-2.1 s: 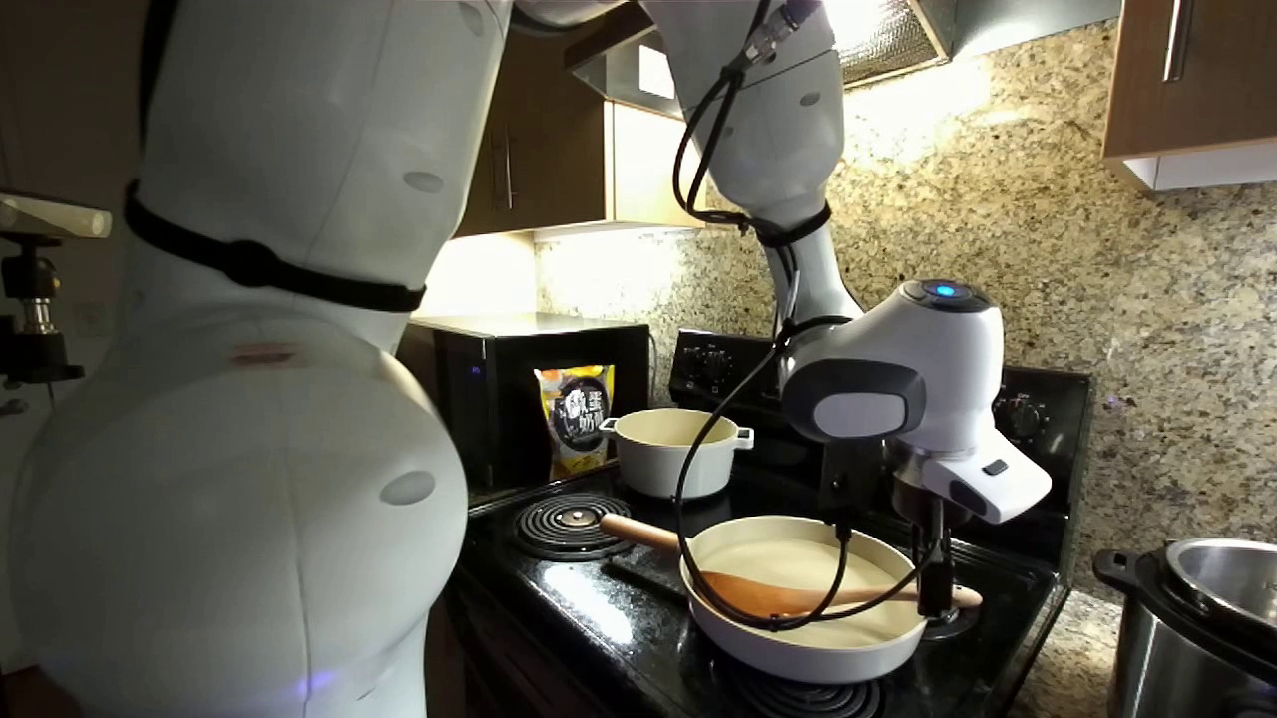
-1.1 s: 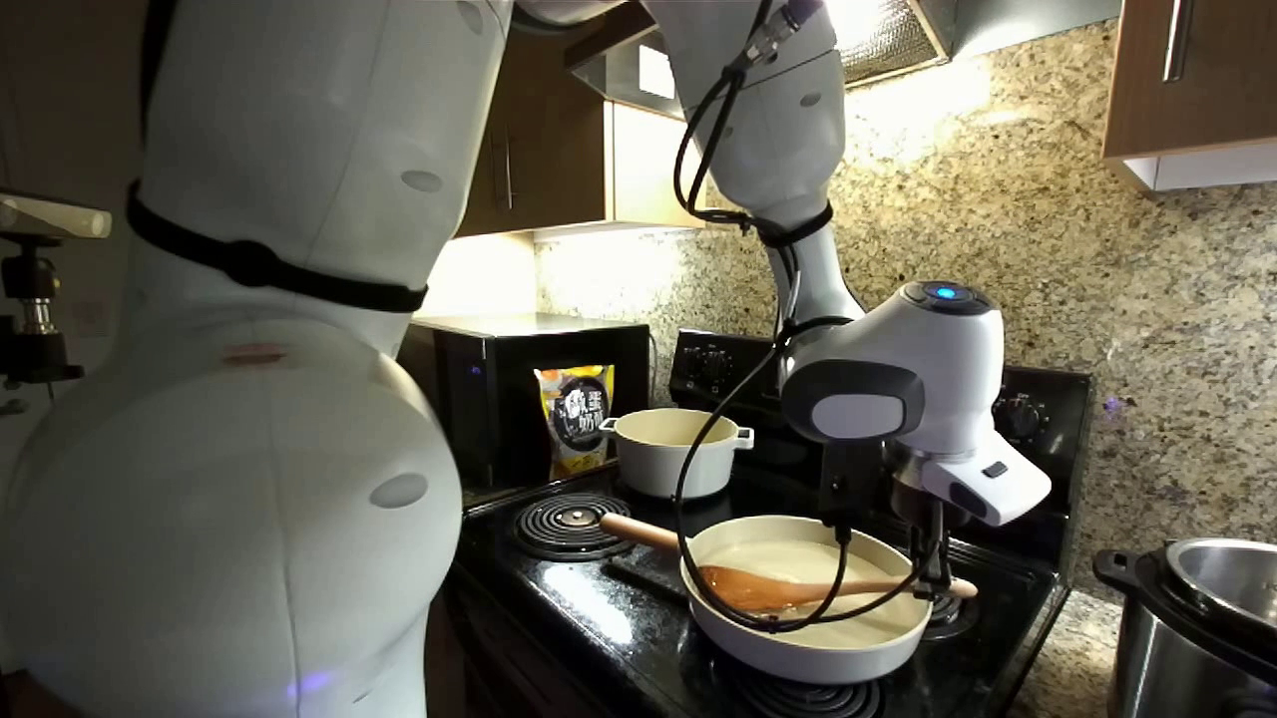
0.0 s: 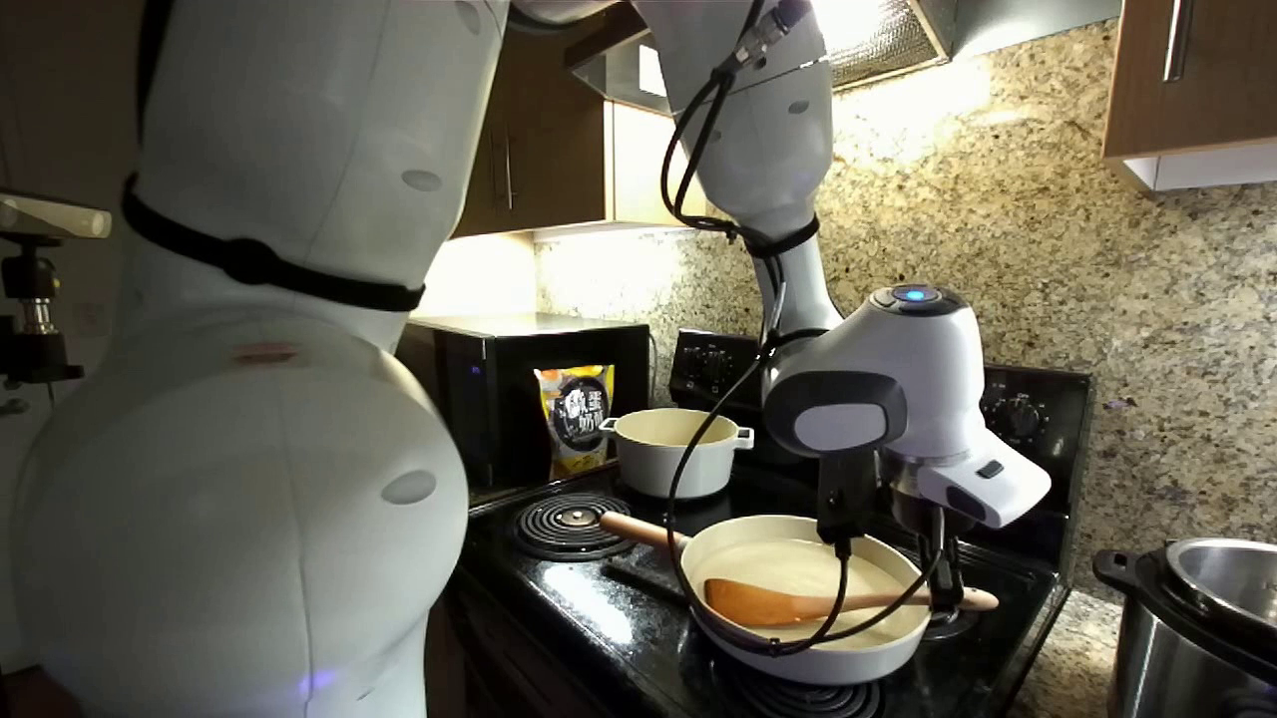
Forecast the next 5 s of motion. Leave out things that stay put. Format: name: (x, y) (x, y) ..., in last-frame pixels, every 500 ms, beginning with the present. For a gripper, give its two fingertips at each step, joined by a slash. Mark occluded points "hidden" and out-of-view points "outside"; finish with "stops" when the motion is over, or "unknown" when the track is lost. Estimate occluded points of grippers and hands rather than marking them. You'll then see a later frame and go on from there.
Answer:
wooden spatula: (826, 604) (827, 606) (827, 606) (828, 598) (867, 602) (892, 597) (909, 587) (926, 576) (908, 558) (856, 560) (837, 567)
gripper: (941, 607)/(938, 589) (952, 615)/(947, 597) (943, 592)/(937, 574) (936, 572)/(929, 554) (978, 581)/(971, 562) (1051, 574)/(1042, 554) (1066, 551)/(1055, 533) (1045, 527)/(1032, 511) (1002, 498)/(989, 486) (949, 505)/(937, 494) (935, 510)/(923, 499)

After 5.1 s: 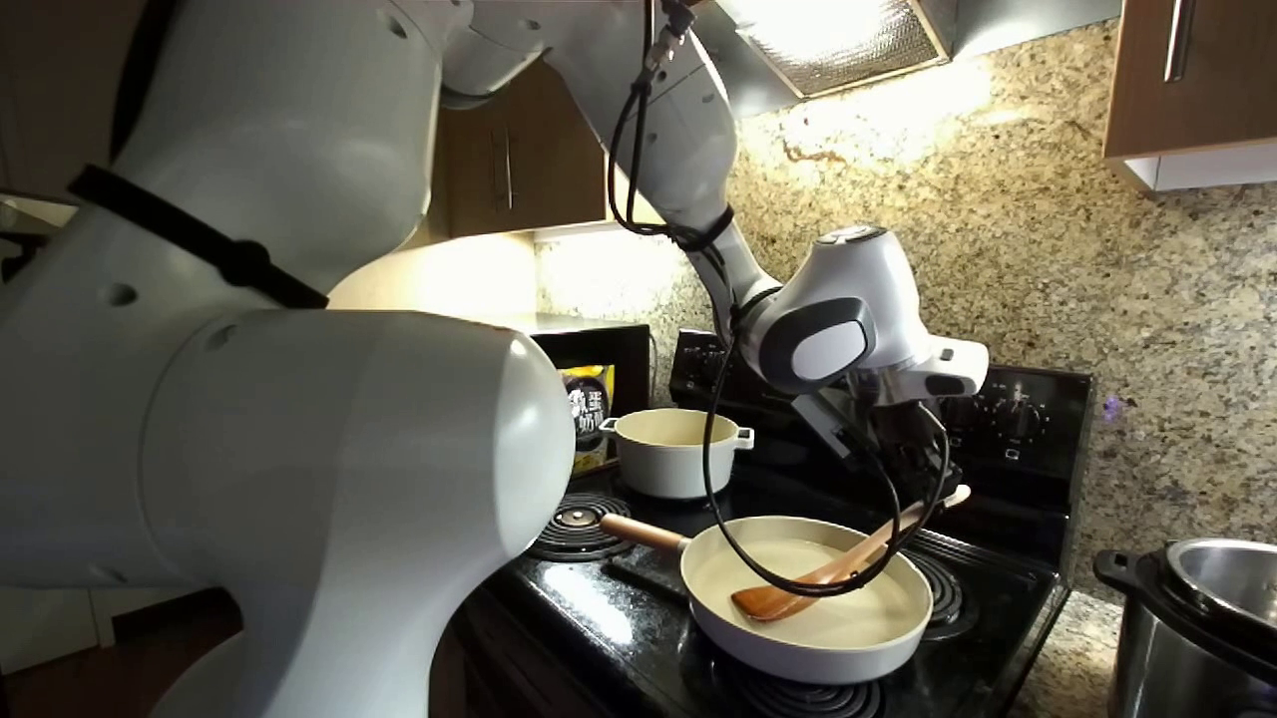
wooden spatula: (836, 568) (842, 587) (894, 580) (950, 571) (948, 552) (907, 544) (860, 558) (844, 567) (816, 582) (831, 590) (874, 591)
gripper: (935, 512)/(923, 501) (950, 536)/(938, 523) (1020, 547)/(1008, 531) (1061, 521)/(1048, 505) (1045, 480)/(1030, 467) (991, 468)/(976, 458) (954, 494)/(940, 484) (940, 499)/(925, 490) (911, 514)/(896, 505) (930, 524)/(916, 512) (985, 538)/(971, 524)

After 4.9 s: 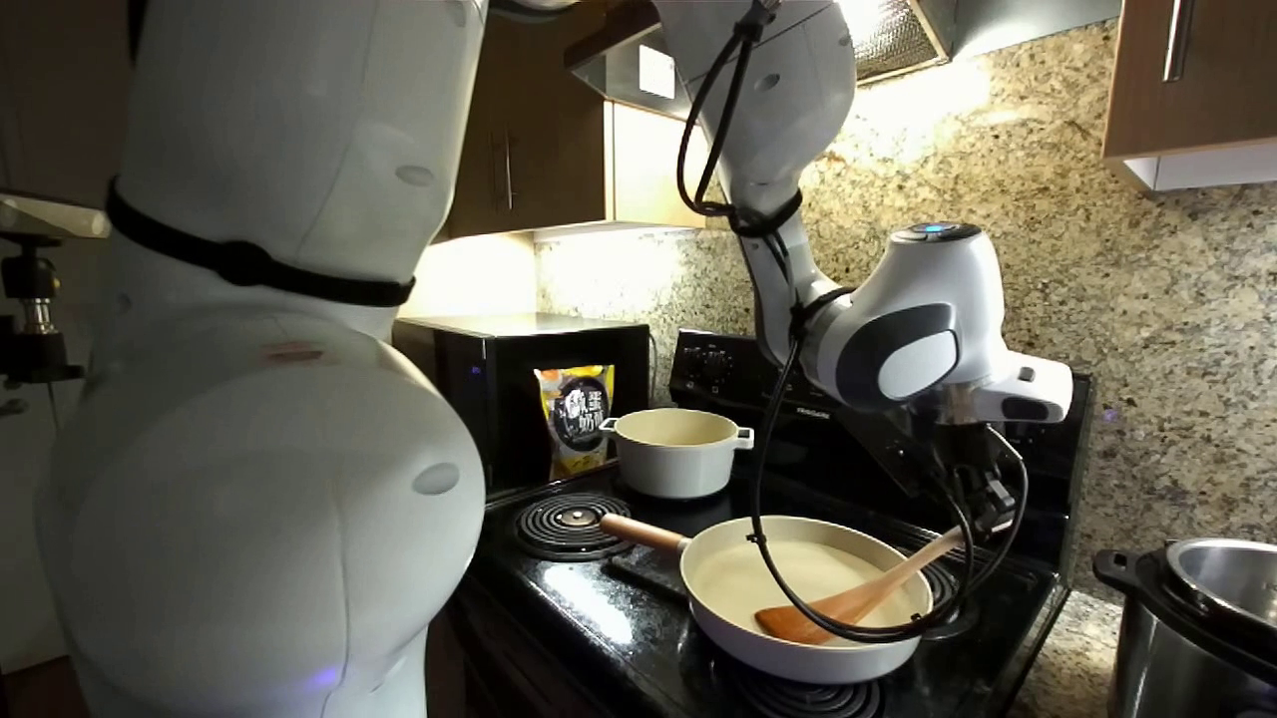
wooden spatula: (872, 592) (887, 585) (908, 568) (890, 549) (866, 533) (817, 551) (792, 568) (804, 583) (836, 588) (867, 594) (889, 594)
gripper: (978, 537)/(964, 523) (1005, 522)/(990, 508) (1009, 492)/(993, 481) (976, 472)/(961, 462) (943, 450)/(929, 442) (914, 469)/(900, 461) (858, 524)/(846, 515) (899, 535)/(885, 525) (931, 530)/(917, 519) (984, 547)/(970, 534) (1013, 544)/(998, 530)

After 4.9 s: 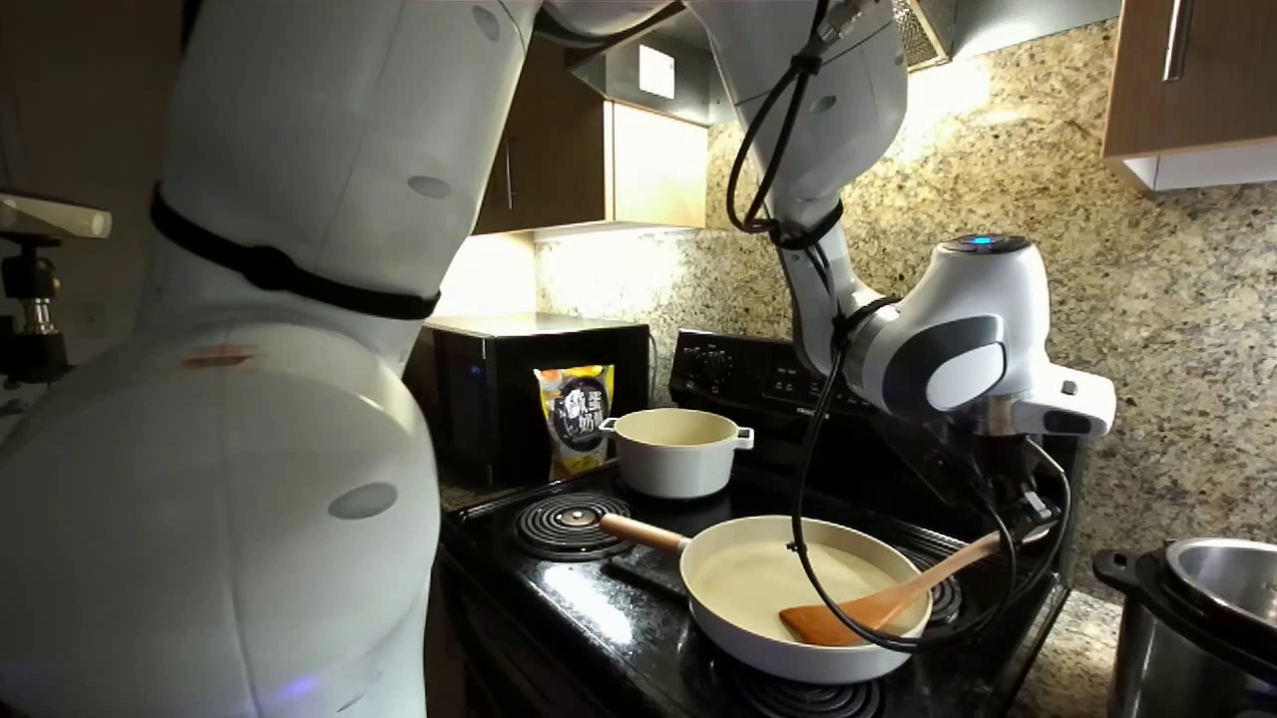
wooden spatula: (890, 598) (886, 583) (883, 567) (875, 554) (853, 552) (834, 560) (818, 575) (831, 579) (882, 589) (920, 583) (924, 572)
gripper: (1009, 548)/(994, 533) (1011, 519)/(996, 506) (993, 487)/(979, 475) (970, 487)/(956, 477) (939, 487)/(925, 478) (915, 497)/(901, 488) (904, 519)/(890, 510) (929, 514)/(915, 503) (994, 528)/(979, 514) (1042, 519)/(1026, 504) (1036, 500)/(1019, 487)

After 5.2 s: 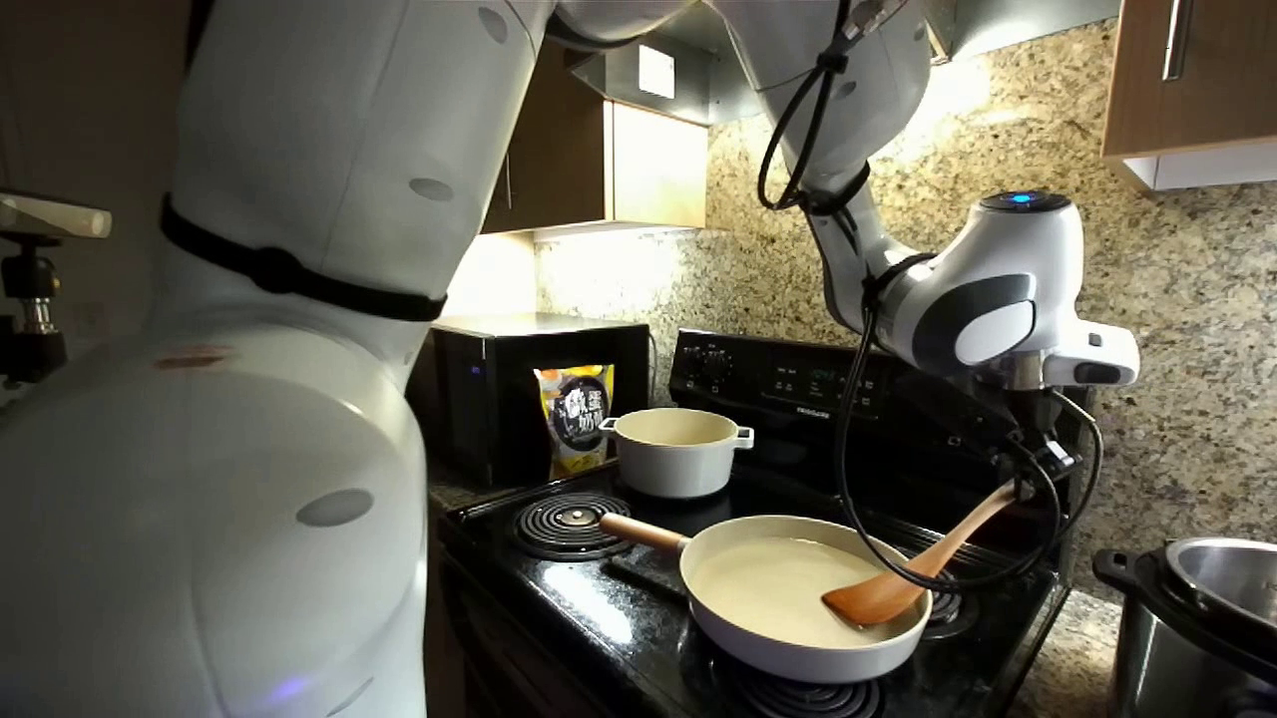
wooden spatula: (920, 568) (905, 556) (906, 552) (914, 552) (918, 552) (918, 552) (906, 550) (880, 544) stops
gripper: (1021, 496)/(1005, 484) (990, 482)/(974, 472) (980, 476)/(963, 467) (987, 470)/(970, 462) (994, 470)/(976, 461) (993, 469)/(976, 461) (981, 470)/(964, 461) (959, 469)/(944, 459) stops

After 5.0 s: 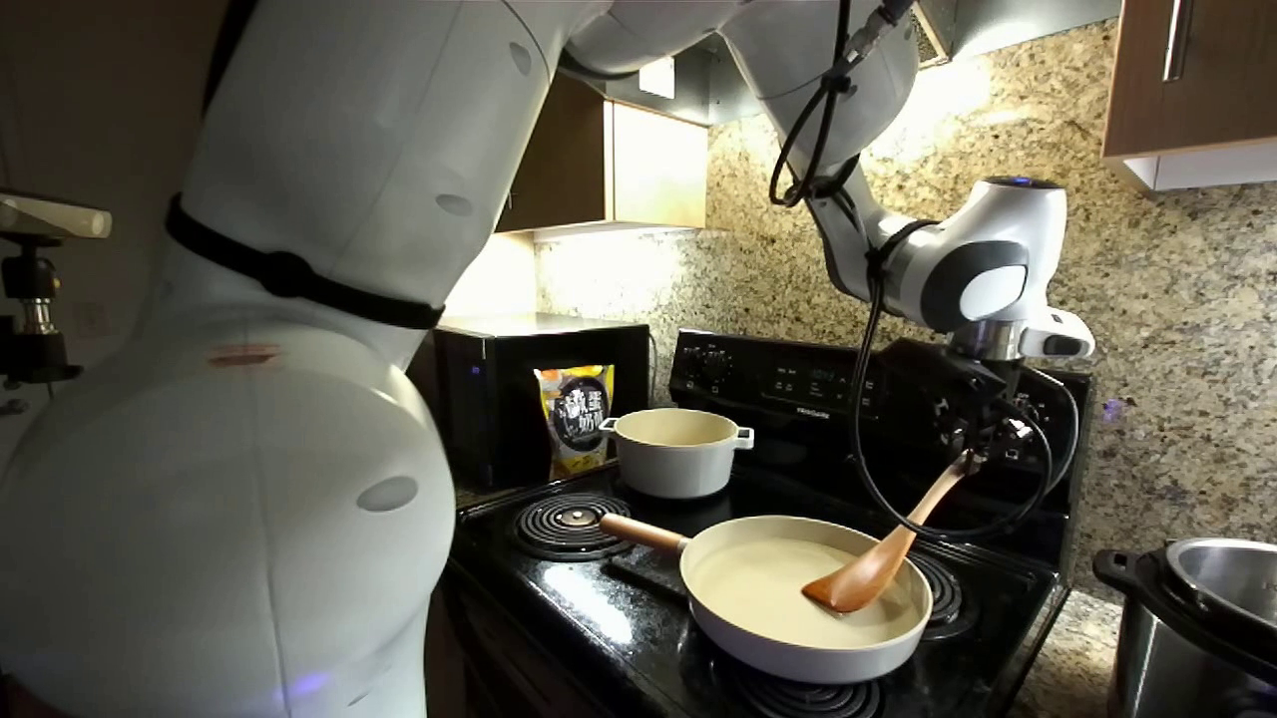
wooden spatula: (890, 546) (848, 535) (814, 528) (822, 553) (812, 567) (821, 581) (849, 583) (859, 568) (869, 554) (856, 539) (850, 533)
gripper: (969, 472)/(953, 462) (885, 512)/(871, 504) (868, 520)/(855, 512) (893, 494)/(880, 487) (886, 502)/(872, 494) (903, 518)/(888, 509) (953, 525)/(938, 515) (982, 511)/(967, 501) (969, 489)/(953, 481) (926, 477)/(913, 470) (911, 471)/(897, 465)

